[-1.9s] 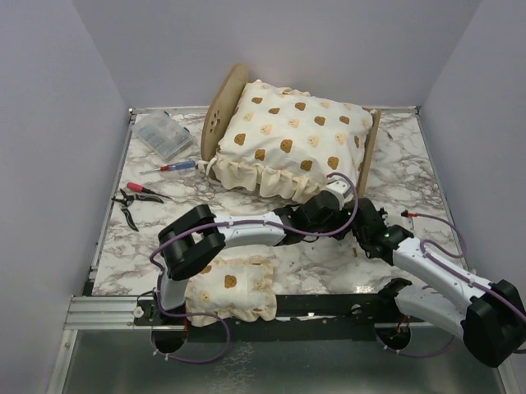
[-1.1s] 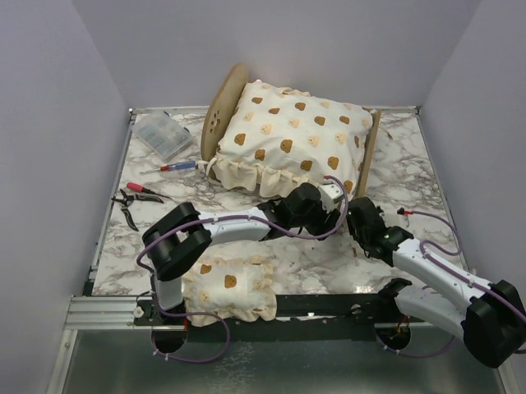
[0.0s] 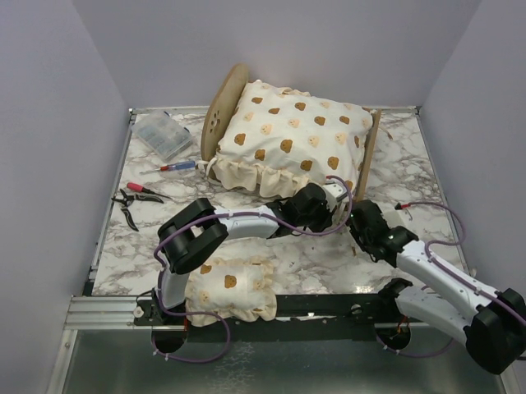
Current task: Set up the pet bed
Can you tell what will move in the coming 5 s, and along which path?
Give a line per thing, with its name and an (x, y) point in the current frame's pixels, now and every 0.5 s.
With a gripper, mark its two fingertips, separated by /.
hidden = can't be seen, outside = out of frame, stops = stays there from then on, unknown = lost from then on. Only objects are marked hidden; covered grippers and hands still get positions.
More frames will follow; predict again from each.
robot's left gripper: (332, 224)/(332, 224) (332, 224)/(332, 224) (337, 190)/(337, 190) (334, 147)/(334, 147) (336, 137)/(336, 137) (332, 128)/(332, 128) (332, 125)/(332, 125) (306, 157)/(306, 157) (288, 237)/(288, 237) (306, 250)/(306, 250) (307, 249)/(308, 249)
robot's right gripper: (350, 219)/(358, 234) (345, 227)/(355, 237) (350, 237)/(350, 237) (350, 234)/(350, 234) (357, 227)/(357, 227) (357, 221)/(357, 221) (362, 233)/(362, 233) (376, 207)/(376, 207) (384, 182)/(384, 182) (391, 171)/(391, 171) (393, 154)/(393, 154)

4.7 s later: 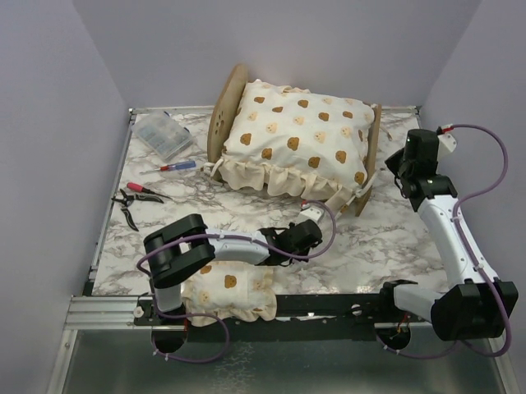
small ruffled bear-print pillow: (229, 288) (229, 288) (229, 288) (229, 288) (229, 288) (229, 288) (230, 288) (232, 289) (235, 289) (260, 259) (281, 232)
robot's left gripper: (306, 249)/(306, 249) (310, 251)/(314, 254) (316, 237)/(332, 249) (245, 192)/(269, 198) (223, 217)/(250, 217) (205, 236)/(231, 231) (199, 245)/(225, 239) (195, 255)/(220, 246) (213, 268)/(215, 268) (249, 216)/(249, 216) (275, 198)/(275, 198)
robot's right gripper: (394, 158)/(394, 158) (389, 159)/(394, 164) (380, 169)/(388, 176) (373, 185)/(380, 190) (363, 221)/(372, 228) (377, 186)/(389, 194) (368, 202)/(378, 211) (352, 211)/(371, 226) (343, 203)/(362, 210) (300, 224)/(312, 217) (289, 233)/(293, 224)

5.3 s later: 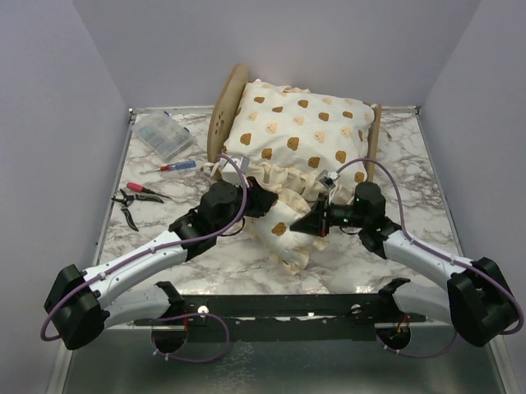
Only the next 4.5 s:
small ruffled bear-print pillow: (285, 227) (278, 207) (280, 206) (269, 161) (257, 113) (257, 105) (258, 101) (259, 109) stops
robot's left gripper: (274, 194)/(277, 194) (259, 163)/(280, 175) (263, 193)/(273, 219) (269, 208)/(269, 208) (246, 117)/(246, 117) (254, 105)/(255, 105) (249, 104)/(252, 105) (253, 108)/(275, 119) (242, 113)/(275, 120) (164, 177)/(199, 174)
robot's right gripper: (291, 226)/(291, 226) (289, 217)/(289, 217) (290, 218)/(290, 218) (293, 221)/(297, 203) (338, 189)/(367, 174) (349, 192)/(380, 184) (351, 194)/(381, 188) (354, 199)/(384, 193) (377, 198)/(409, 197) (418, 199)/(448, 209)

